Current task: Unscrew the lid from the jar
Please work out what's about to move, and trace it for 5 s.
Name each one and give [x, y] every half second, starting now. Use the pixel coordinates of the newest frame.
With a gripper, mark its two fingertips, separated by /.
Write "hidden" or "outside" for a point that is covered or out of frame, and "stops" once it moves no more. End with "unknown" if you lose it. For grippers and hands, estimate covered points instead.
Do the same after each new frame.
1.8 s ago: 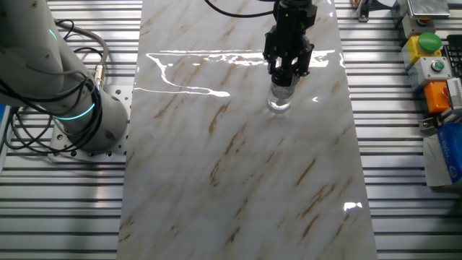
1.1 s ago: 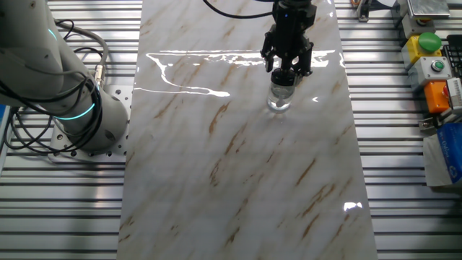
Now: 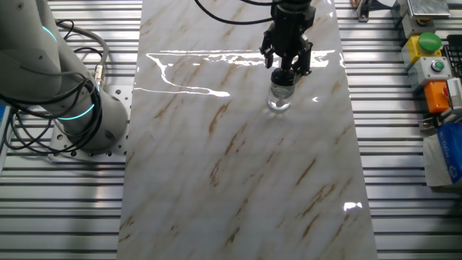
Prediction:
gripper: [270, 68]/[295, 82] [267, 64]/[291, 79] [261, 62]/[287, 77] [262, 65]/[280, 76] [271, 70]/[273, 72] [271, 70]/[273, 72] [270, 70]/[273, 72] [270, 70]/[273, 72] [271, 71]/[272, 71] [271, 71]/[271, 71] [277, 74]/[277, 74]

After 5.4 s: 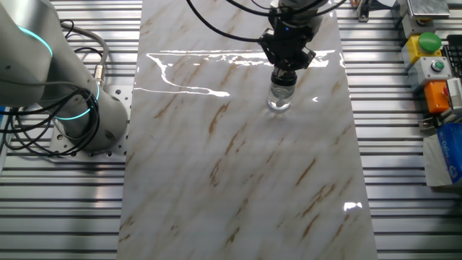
gripper: [281, 74]/[281, 74] [284, 77]/[284, 77] [283, 76]/[283, 76] [283, 75]/[283, 75] [283, 76]/[283, 76] [284, 88]/[284, 88] [304, 118]/[304, 118] [307, 126]/[307, 126] [306, 126]/[306, 126] [312, 133]/[312, 133] [334, 164]/[334, 164]

